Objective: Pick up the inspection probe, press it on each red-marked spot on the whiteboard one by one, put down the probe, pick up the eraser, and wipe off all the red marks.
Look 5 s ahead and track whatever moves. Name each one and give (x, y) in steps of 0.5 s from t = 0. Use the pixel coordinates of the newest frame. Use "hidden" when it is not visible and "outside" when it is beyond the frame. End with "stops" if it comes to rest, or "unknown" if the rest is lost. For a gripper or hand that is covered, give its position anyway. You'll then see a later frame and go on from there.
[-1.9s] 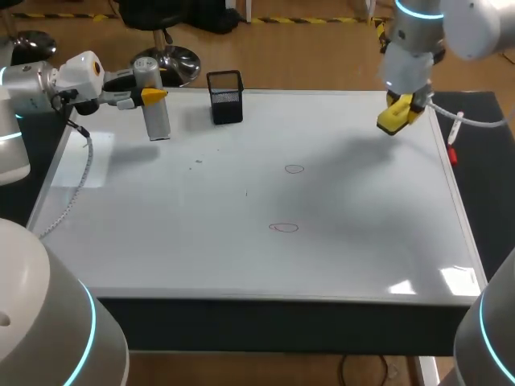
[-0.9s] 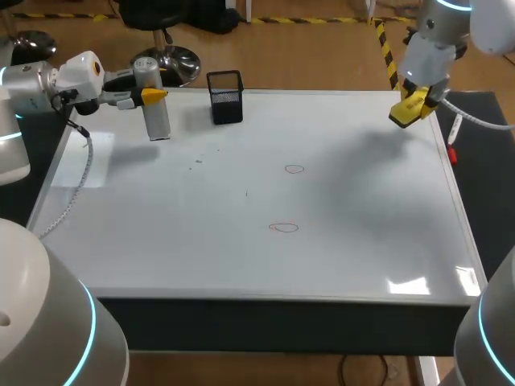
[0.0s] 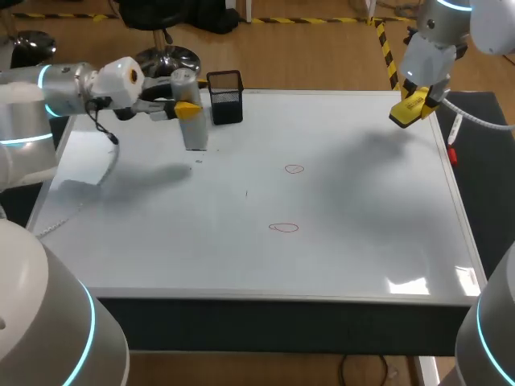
silver cylindrical inspection probe: (190, 109) (241, 121) (264, 127) (286, 133) (295, 136) (295, 137) (295, 137) (283, 127) (262, 116) (216, 111) (171, 105)
robot's left gripper: (198, 93) (252, 106) (293, 115) (306, 119) (308, 123) (308, 124) (307, 125) (305, 120) (273, 101) (221, 93) (174, 88)

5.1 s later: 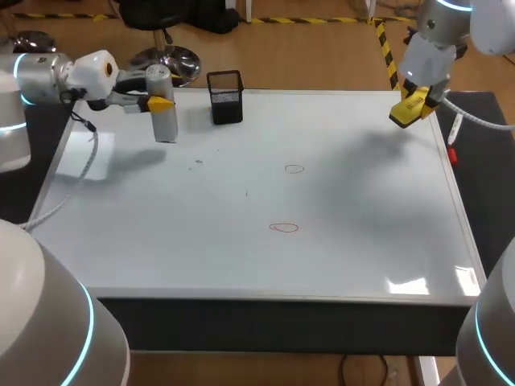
yellow whiteboard eraser: (411, 106) (404, 111) (397, 116) (357, 134) (310, 151) (290, 160) (283, 165) (290, 166) (311, 166) (320, 168) (309, 164)
robot's right gripper: (416, 108) (416, 108) (406, 116) (360, 132) (309, 153) (284, 156) (284, 162) (293, 165) (316, 166) (325, 167) (312, 155)

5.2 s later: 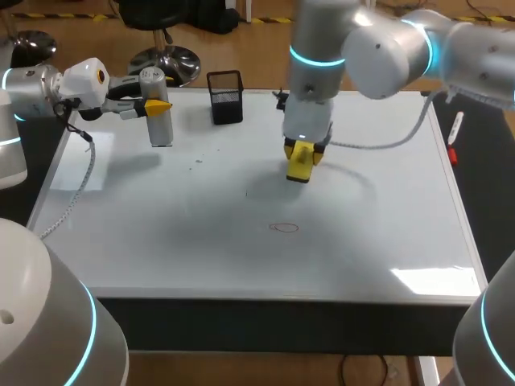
silver cylindrical inspection probe: (157, 106) (157, 106) (157, 106) (157, 106) (157, 106) (157, 106) (157, 106) (157, 106) (157, 106) (162, 107) (183, 120)
yellow whiteboard eraser: (301, 161) (293, 167) (295, 171) (311, 171) (332, 161) (371, 139) (387, 117) (375, 103) (365, 96) stops
robot's left gripper: (166, 91) (166, 91) (166, 91) (166, 91) (166, 91) (166, 91) (166, 91) (166, 91) (166, 91) (166, 91) (194, 104)
robot's right gripper: (305, 157) (287, 169) (297, 170) (315, 170) (334, 161) (375, 141) (394, 116) (375, 98) (368, 96) stops

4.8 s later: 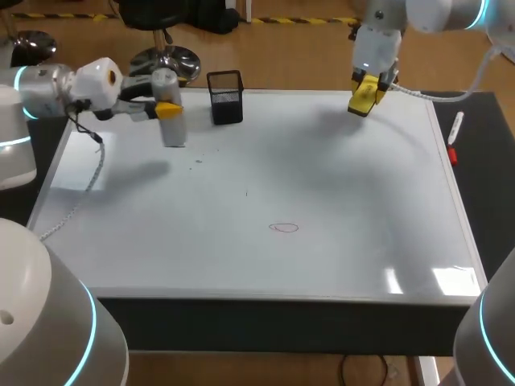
silver cylindrical inspection probe: (169, 108) (205, 137) (240, 160) (271, 178) (285, 185) (286, 191) (285, 195) (285, 195) (268, 161) (223, 132) (185, 117)
robot's left gripper: (178, 92) (214, 122) (252, 147) (285, 163) (298, 171) (299, 180) (299, 182) (299, 181) (281, 146) (235, 115) (192, 98)

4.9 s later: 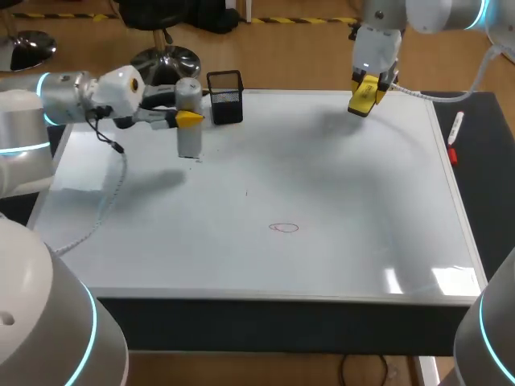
silver cylindrical inspection probe: (189, 118) (167, 113) (166, 114) stops
yellow whiteboard eraser: (365, 96) (365, 96) (355, 104) (346, 112) (322, 147) (294, 189) (284, 207) (287, 207) (286, 209) (281, 215) (274, 225)
robot's left gripper: (199, 102) (177, 95) (172, 98) stops
robot's right gripper: (368, 95) (368, 95) (368, 95) (352, 107) (321, 139) (287, 194) (285, 203) (288, 202) (288, 203) (278, 214) (275, 221)

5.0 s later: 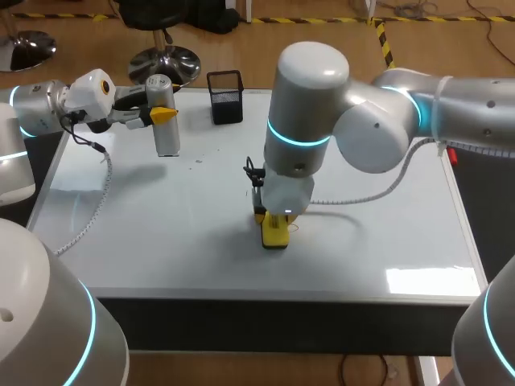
yellow whiteboard eraser: (274, 225) (273, 221) (284, 225) (291, 227) (276, 222) (260, 217) (258, 221) (276, 222) (298, 224) (309, 223) (322, 210)
robot's right gripper: (275, 221) (269, 218) (285, 223) (307, 230) (292, 220) (261, 210) (255, 219) (274, 221) (300, 222) (310, 219) (322, 205)

